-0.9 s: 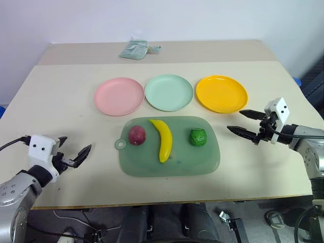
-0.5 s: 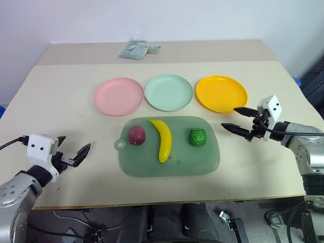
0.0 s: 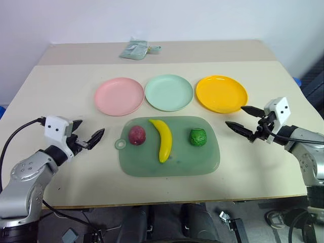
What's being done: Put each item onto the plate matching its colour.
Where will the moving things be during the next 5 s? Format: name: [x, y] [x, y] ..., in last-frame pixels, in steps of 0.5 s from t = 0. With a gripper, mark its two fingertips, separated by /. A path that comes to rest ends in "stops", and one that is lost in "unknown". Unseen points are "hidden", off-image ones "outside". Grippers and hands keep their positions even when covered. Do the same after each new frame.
purple-red round fruit: [137, 135] [139, 134] [140, 130] [125, 109] [115, 97] [115, 98] [112, 99] stops
yellow banana: [164, 139] [166, 139] [167, 139] [167, 139] [167, 139] [166, 139] [165, 139] [169, 136] [171, 134] [169, 131] [159, 116]
left gripper: [83, 120]/[105, 128] [119, 120]/[134, 135] [135, 120]/[147, 135] [120, 104]/[134, 112] [104, 93]/[125, 98] [105, 104]/[125, 119] [125, 133]/[138, 153] [121, 132]/[135, 152] stops
right gripper: [240, 107]/[225, 121] [226, 119]/[214, 137] [214, 127]/[203, 149] [201, 123]/[189, 144] [195, 115]/[182, 136] [186, 112]/[172, 129] [164, 122]/[155, 131] [163, 116]/[156, 124] [168, 105]/[156, 116] [167, 121]/[158, 133] [159, 107]/[152, 116]

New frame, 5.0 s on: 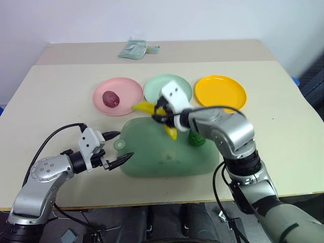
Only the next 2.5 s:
yellow banana: [159, 116] [221, 92] [222, 93] [228, 94] [224, 93] [223, 93]
green toy cabbage: [197, 137] [197, 137] [196, 137] [200, 137] [183, 102] [170, 95]
left gripper: [120, 133]/[134, 152] [134, 131]/[147, 151] [140, 130]/[153, 151] [142, 131]/[155, 153] [138, 127]/[152, 148] [115, 122]/[133, 137]
right gripper: [159, 107]/[152, 116] [222, 83]/[213, 89] [220, 84]/[202, 89] [199, 119]/[192, 135] [182, 94]/[172, 106] [173, 82]/[159, 89]

